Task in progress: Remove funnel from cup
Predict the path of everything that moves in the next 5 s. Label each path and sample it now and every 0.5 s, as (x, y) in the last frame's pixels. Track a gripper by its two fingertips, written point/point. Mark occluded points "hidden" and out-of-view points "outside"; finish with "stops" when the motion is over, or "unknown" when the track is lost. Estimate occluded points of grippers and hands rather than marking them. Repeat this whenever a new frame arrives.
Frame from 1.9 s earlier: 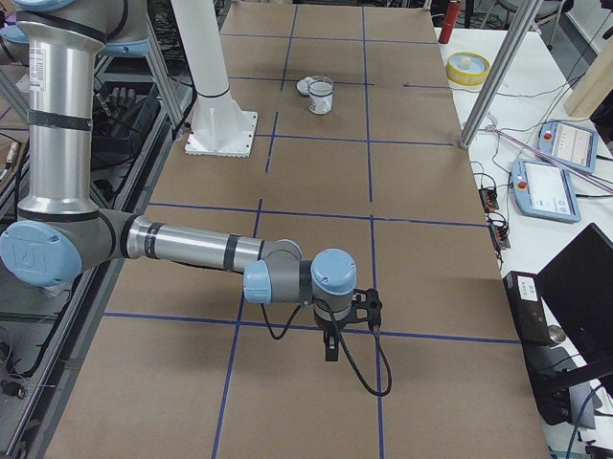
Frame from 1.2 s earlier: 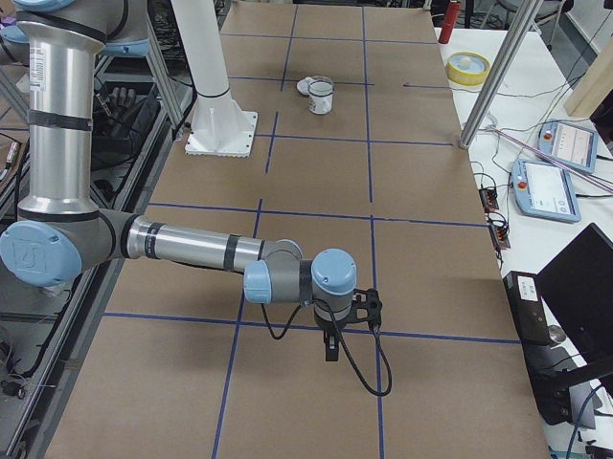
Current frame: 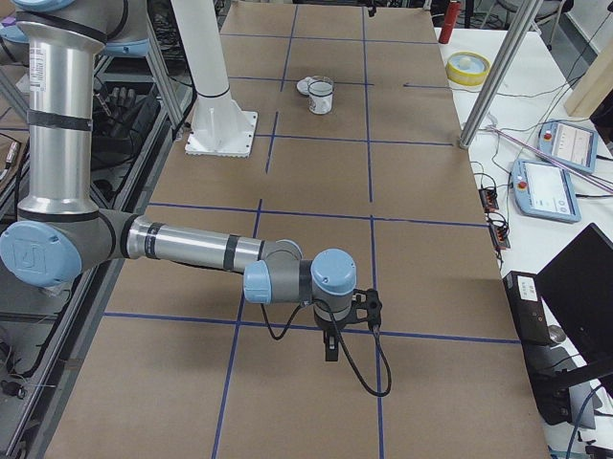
clear funnel: (321, 87) (321, 87) (321, 87) (321, 87) (321, 87) (321, 87) (321, 87) (320, 87) (320, 87) (327, 71) (342, 61)
robot's left gripper: (373, 18)/(370, 22) (356, 53)/(357, 58) (340, 75)/(342, 83) (327, 87)/(329, 97) (324, 93)/(324, 99) (322, 95)/(323, 98) (322, 97)/(322, 99) (321, 97)/(321, 99) (319, 94)/(319, 95) (319, 76)/(319, 76) (348, 61)/(348, 62)

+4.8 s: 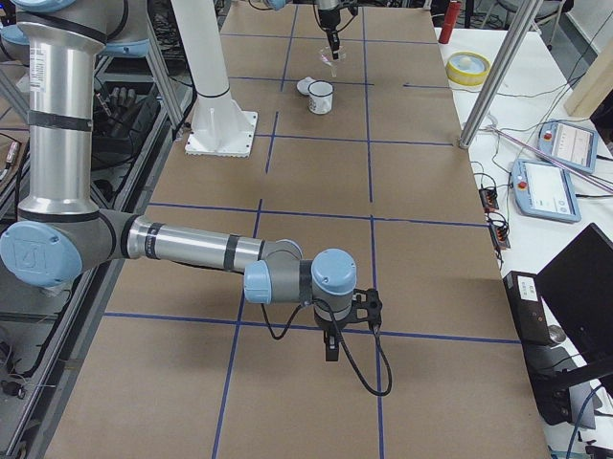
clear funnel: (331, 59) (367, 66) (382, 77) (394, 87) (399, 92) stops
robot's left gripper: (337, 63)/(337, 63) (375, 66)/(375, 66) (401, 79)/(401, 79) (404, 85)/(404, 85) (403, 87)/(405, 86) (400, 85)/(408, 82) (382, 71)/(390, 71) (352, 47)/(356, 53) (327, 48)/(328, 56) (320, 65)/(320, 75) (318, 76)/(317, 85)

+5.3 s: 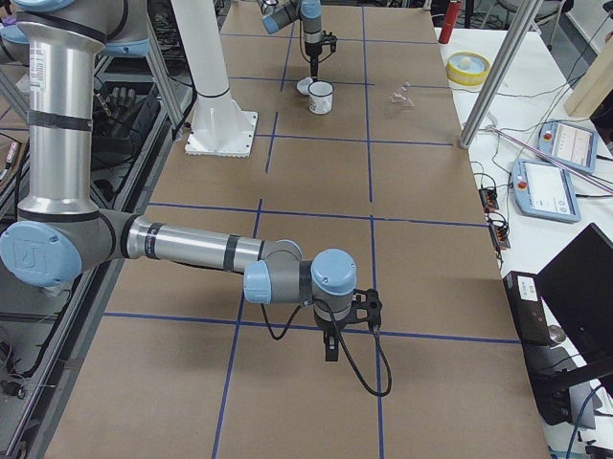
white lid with knob: (308, 86) (308, 86) (308, 86) (308, 86) (308, 86) (308, 86) (308, 86) (308, 85) (310, 76) (311, 67) (313, 65)
robot's left gripper: (315, 77)/(314, 86) (312, 78)/(310, 87) (308, 80)/(307, 88) (306, 82)/(305, 89) (306, 83)/(306, 89) (307, 83)/(306, 89) (307, 83)/(307, 89) (308, 83)/(307, 89) (308, 84)/(308, 88) (311, 68)/(311, 72) (313, 61)/(314, 65)

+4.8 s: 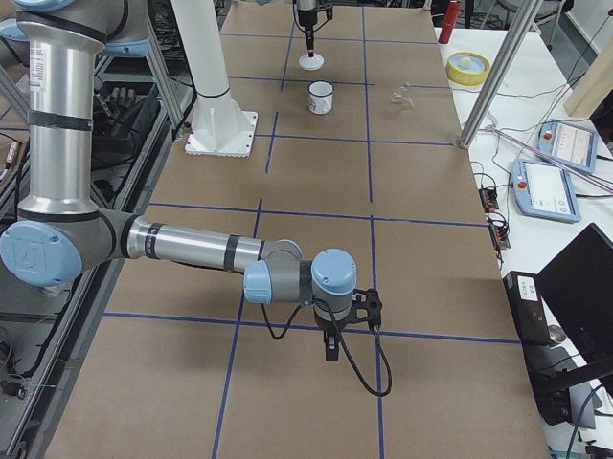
white lid with knob: (311, 61) (318, 73) (322, 81) (323, 83) stops
robot's left gripper: (311, 58)/(311, 62) (319, 71)/(319, 75) (322, 78)/(322, 82) (322, 80)/(323, 85) (322, 81)/(322, 85) (322, 81)/(322, 86) (320, 83)/(320, 87) (320, 83)/(320, 87) (319, 77)/(320, 88) (330, 62)/(329, 72) (352, 19)/(349, 28)

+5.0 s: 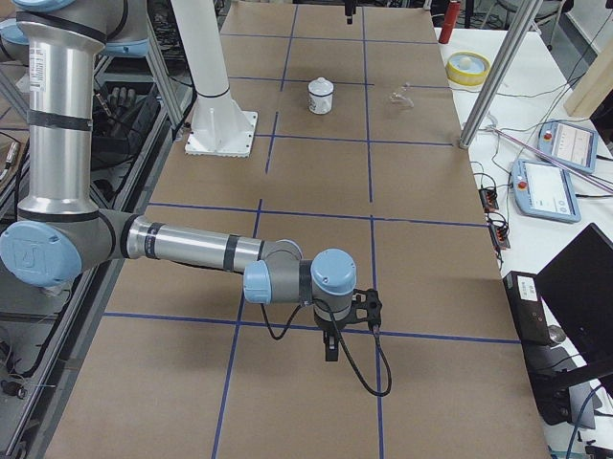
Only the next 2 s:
robot's left gripper: (352, 20)/(348, 29) outside/(346, 4) outside/(339, 3) stops

